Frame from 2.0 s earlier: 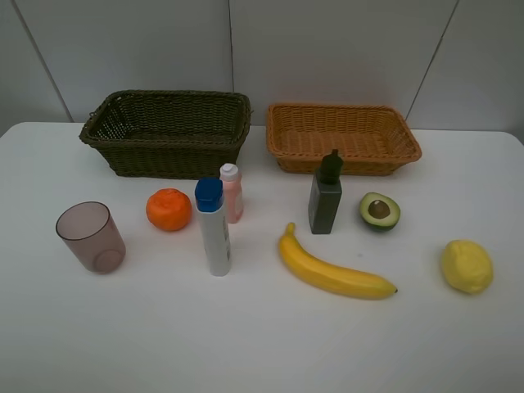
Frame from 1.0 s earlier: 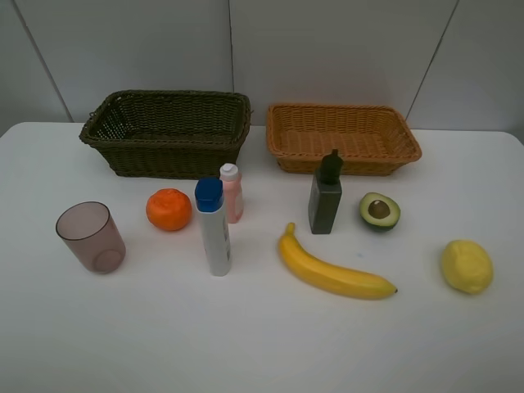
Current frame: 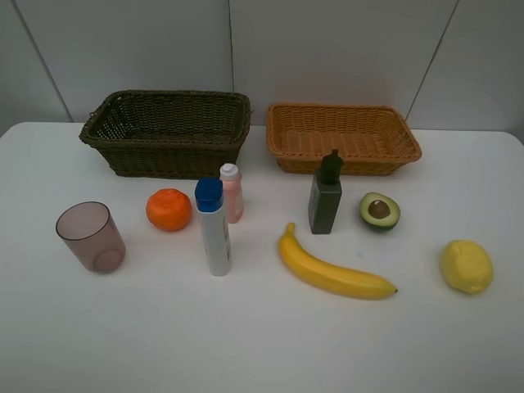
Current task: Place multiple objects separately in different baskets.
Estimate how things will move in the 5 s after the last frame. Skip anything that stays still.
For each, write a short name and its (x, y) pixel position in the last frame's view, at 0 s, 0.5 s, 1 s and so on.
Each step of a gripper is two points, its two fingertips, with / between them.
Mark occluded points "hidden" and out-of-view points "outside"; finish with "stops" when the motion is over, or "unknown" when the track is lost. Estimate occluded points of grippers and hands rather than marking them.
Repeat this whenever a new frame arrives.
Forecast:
black robot gripper: outside outside outside (496, 187)/(522, 190) (470, 206)/(522, 209) (461, 231)/(522, 234) (446, 251)/(511, 255) (437, 264)/(499, 268) (435, 273)/(495, 276) (439, 275)/(494, 275) (443, 277)/(494, 275)

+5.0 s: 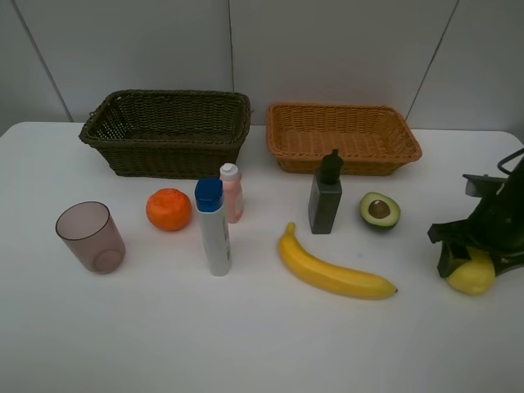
yellow lemon: (470, 269) (479, 250) (482, 195) (455, 125) (426, 119) (398, 117) (370, 116) (346, 125) (356, 134) stops
black robot gripper: (443, 277)/(494, 275) (449, 260)/(503, 257) (452, 207)/(505, 200) (427, 136)/(477, 123) (402, 130)/(446, 120) (376, 128)/(416, 120) (354, 126)/(391, 120) (345, 128)/(396, 120) (345, 126)/(396, 118) (353, 128)/(401, 118) (373, 155)/(420, 141)

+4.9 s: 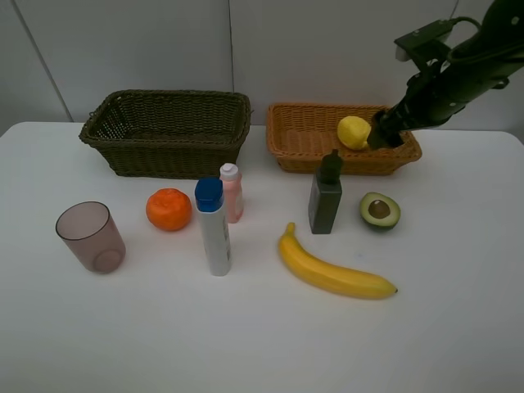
avocado half: (380, 211) (380, 211) (380, 211) (380, 211) (382, 211) (382, 211) (384, 215) (396, 212) (395, 175) (390, 130) (382, 117)
black robot gripper: (373, 148)/(419, 135) (373, 190)/(425, 172) (361, 214)/(410, 199) (356, 225)/(407, 209) (362, 226)/(402, 211) (363, 225)/(400, 211) (365, 229)/(403, 215) (374, 226)/(414, 210) (373, 188)/(412, 174) (367, 142)/(406, 130) (362, 128)/(398, 117)

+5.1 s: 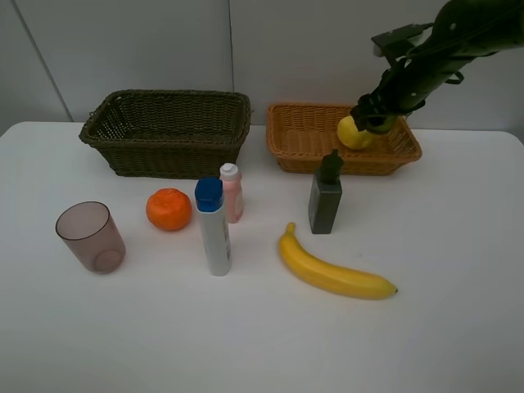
avocado half: (380, 120) (388, 124) (386, 124) (382, 143) stops
black robot gripper: (360, 130)/(395, 120) (367, 133)/(404, 123) (366, 133)/(403, 123) (358, 136)/(406, 124) (358, 134)/(406, 121) (367, 130)/(413, 115) (389, 173)/(431, 152) (381, 240)/(417, 211) (361, 286)/(386, 249) (346, 302)/(367, 260) (338, 307)/(356, 266)

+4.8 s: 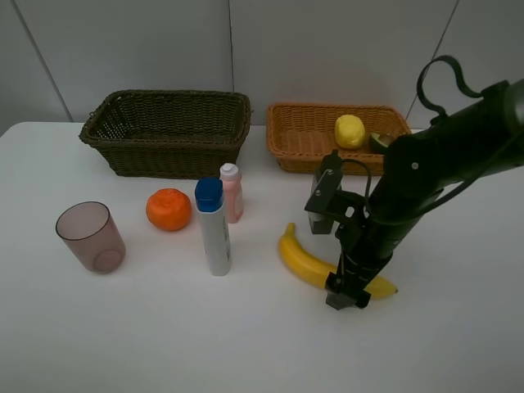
yellow banana: (332, 271) (332, 273) (333, 274) (335, 276) (337, 278) (342, 265) (327, 247) (335, 143) (339, 97) (335, 112) (330, 127)
black robot gripper: (338, 308)/(357, 264) (338, 305)/(355, 269) (337, 301)/(352, 274) (339, 304)/(355, 276) (341, 306)/(357, 278) (353, 293)/(368, 266) (349, 278)/(364, 248) (359, 171)/(369, 144) (360, 121)/(367, 99) (353, 132)/(359, 114) (348, 145)/(354, 127)

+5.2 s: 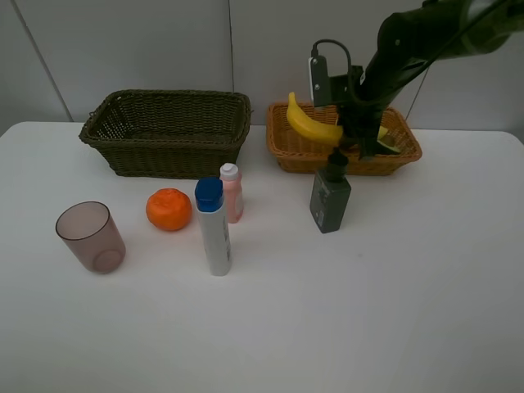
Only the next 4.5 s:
yellow banana: (329, 128) (325, 137) (321, 145) stops
black robot gripper: (346, 147)/(353, 129) (347, 150)/(354, 126) (348, 152)/(355, 124) (348, 151)/(355, 123) (345, 140)/(362, 117) (336, 114)/(380, 98) (311, 124)/(366, 111) (305, 161)/(361, 150) (301, 190)/(356, 177) (299, 205)/(354, 191)

